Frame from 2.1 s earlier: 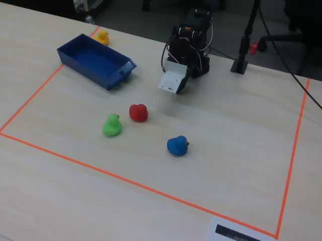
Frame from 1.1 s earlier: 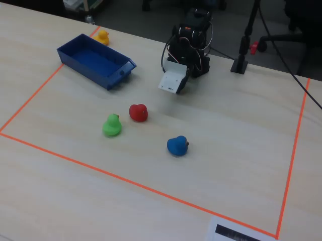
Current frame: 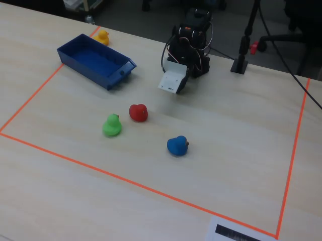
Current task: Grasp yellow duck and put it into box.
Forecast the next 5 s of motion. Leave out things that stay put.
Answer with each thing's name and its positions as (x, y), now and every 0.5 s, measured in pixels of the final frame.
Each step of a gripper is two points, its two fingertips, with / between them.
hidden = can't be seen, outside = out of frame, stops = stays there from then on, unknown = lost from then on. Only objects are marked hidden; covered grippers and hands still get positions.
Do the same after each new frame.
black robot gripper: (177, 93)/(179, 93) (177, 93)/(179, 93) (178, 94)/(180, 94) (149, 74)/(151, 74) (121, 54)/(123, 55) outside outside outside (116, 16)/(118, 16) (105, 25)/(118, 23) (97, 33)/(116, 29)

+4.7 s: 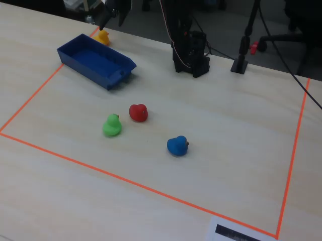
yellow rubber duck: (102, 39) (102, 39) (102, 39) (102, 39) (105, 36) (104, 24) (94, 16) (90, 36) (84, 45) (78, 49) (80, 53)
black robot gripper: (101, 30)/(120, 26) (95, 35)/(113, 31) (92, 38)/(110, 34) (92, 40)/(108, 38) (99, 39)/(110, 36) (99, 27)/(108, 23) (89, 19)/(99, 15) (85, 40)/(95, 34) (78, 50)/(90, 43) (70, 55)/(85, 47) outside

